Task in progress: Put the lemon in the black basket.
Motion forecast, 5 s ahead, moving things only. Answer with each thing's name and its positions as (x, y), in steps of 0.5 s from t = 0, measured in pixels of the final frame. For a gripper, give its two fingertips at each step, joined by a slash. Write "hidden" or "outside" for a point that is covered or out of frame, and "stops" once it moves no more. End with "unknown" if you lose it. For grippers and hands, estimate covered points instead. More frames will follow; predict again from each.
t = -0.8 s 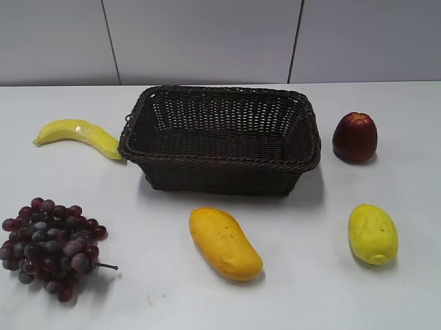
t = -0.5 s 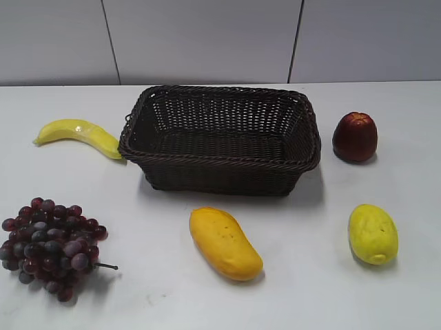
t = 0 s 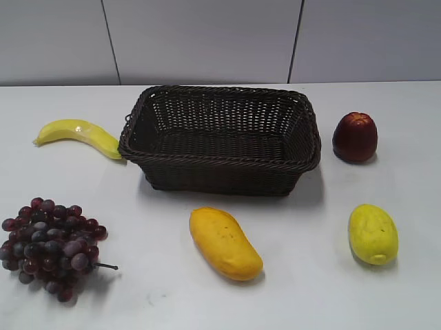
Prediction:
yellow lemon: (373, 234) (373, 234) (374, 233) (376, 233) (350, 161) (306, 93) (225, 111) (203, 142) stops
robot's right gripper: outside outside (396, 194)/outside (369, 228)/(412, 237) (351, 203)/(389, 212) (275, 67)/(308, 80) (210, 123)/(246, 123) (203, 66)/(239, 63) (289, 28)/(328, 14) (373, 138)/(417, 120) outside

